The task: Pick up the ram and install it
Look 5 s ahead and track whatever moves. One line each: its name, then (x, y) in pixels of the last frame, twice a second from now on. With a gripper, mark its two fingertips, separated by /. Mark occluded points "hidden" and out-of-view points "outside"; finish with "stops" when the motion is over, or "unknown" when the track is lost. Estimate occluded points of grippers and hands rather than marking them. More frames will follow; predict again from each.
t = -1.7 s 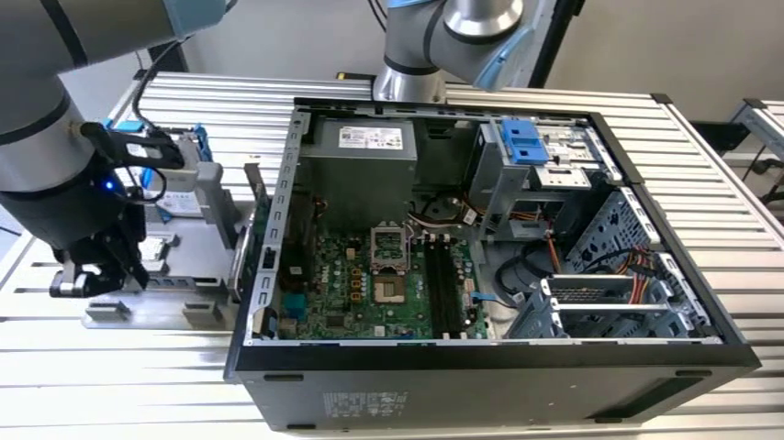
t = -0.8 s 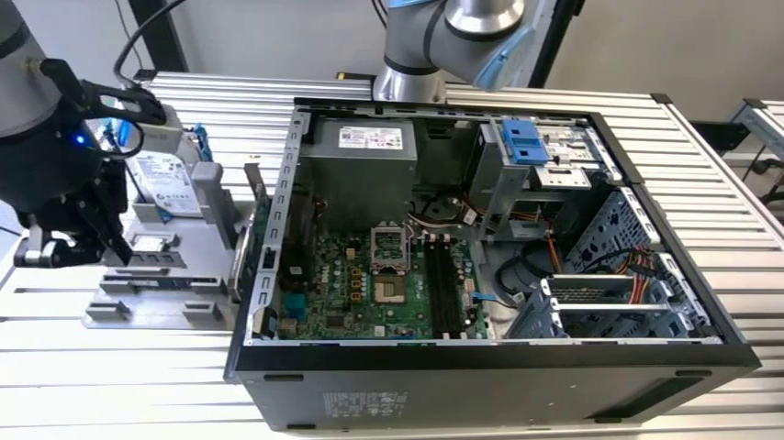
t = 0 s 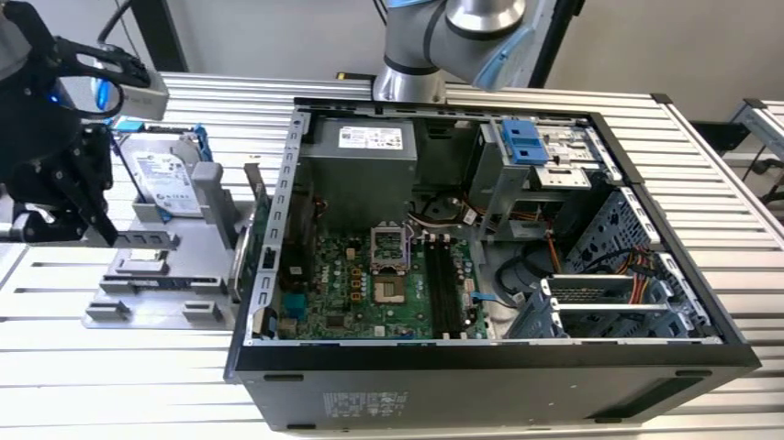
RAM stick: (102, 238) (101, 227) (99, 215) (98, 203) (118, 200) (145, 200) (173, 201) (201, 202) (228, 202) (255, 202) (281, 202)
black robot gripper: (80, 236)/(83, 230) (79, 224)/(83, 218) (77, 211)/(82, 205) (76, 199)/(81, 193) (98, 197)/(102, 191) (128, 197)/(132, 191) (160, 197)/(163, 191) (192, 198)/(195, 192) (222, 198)/(224, 192) (252, 199)/(254, 193) (282, 199)/(283, 193)

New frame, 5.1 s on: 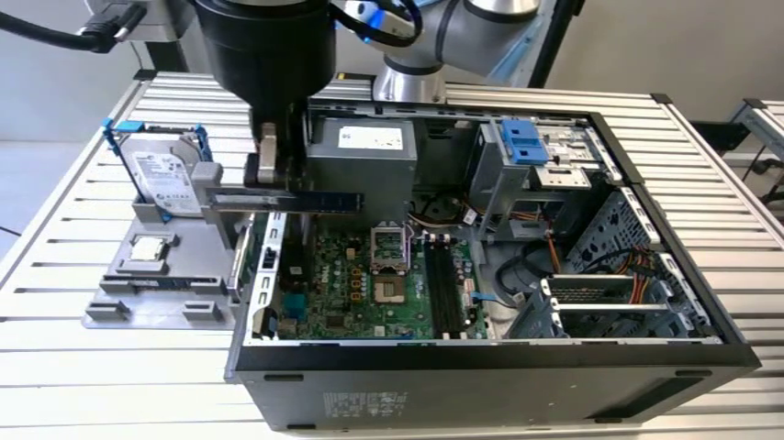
RAM stick: (287, 202) (311, 202) (335, 202) (363, 202) (388, 202) (407, 197) (416, 185) (431, 178) (447, 173) (463, 167) (479, 166)
black robot gripper: (288, 199)/(289, 193) (315, 200)/(316, 193) (342, 200)/(344, 193) (375, 200)/(376, 193) (404, 200)/(403, 193) (424, 196)/(423, 188) (433, 183)/(432, 176) (449, 177)/(447, 169) (466, 171)/(465, 164) (484, 166)/(482, 159) (501, 165)/(498, 158)

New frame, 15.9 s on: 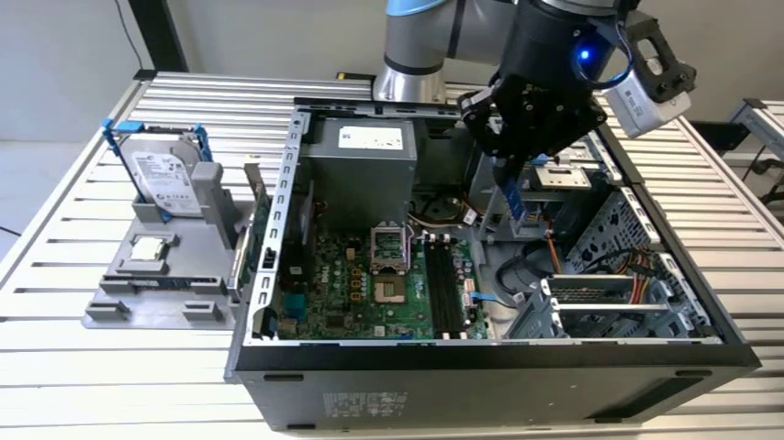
RAM stick: (505, 170) (503, 178) (500, 187) (498, 196) (496, 204) (495, 210) (494, 216) (492, 222) (490, 229) (484, 239) (478, 248)
black robot gripper: (501, 174)/(510, 171) (499, 181)/(508, 179) (497, 189)/(506, 188) (496, 197)/(504, 196) (494, 205)/(502, 204) (492, 211)/(501, 210) (491, 218)/(500, 216) (490, 224)/(498, 222) (488, 230)/(496, 229) (481, 240)/(490, 239) (475, 249)/(484, 248)

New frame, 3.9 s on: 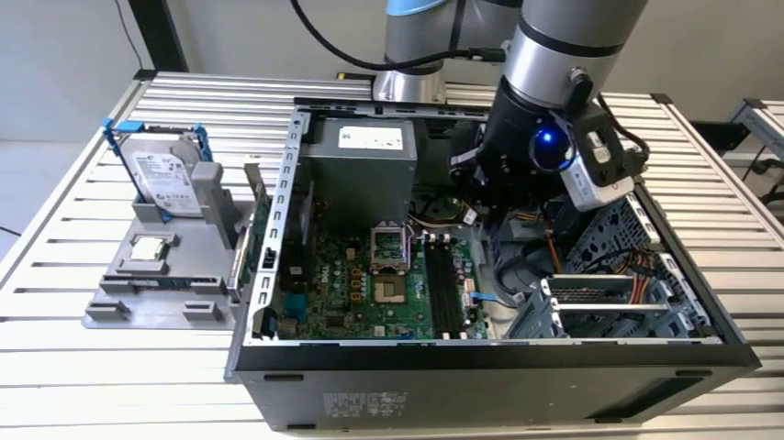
RAM stick: (491, 227) (485, 237) (479, 246) (474, 254) (470, 259) (467, 265) (464, 270) (463, 273) (461, 277) stops
black robot gripper: (489, 229)/(497, 227) (483, 238)/(491, 237) (476, 247)/(485, 246) (471, 255)/(480, 254) (468, 260)/(477, 259) (465, 266)/(473, 265) (462, 271)/(470, 270) (460, 275)/(469, 273) (459, 278)/(467, 277) (457, 282)/(465, 280) (456, 284)/(464, 283)

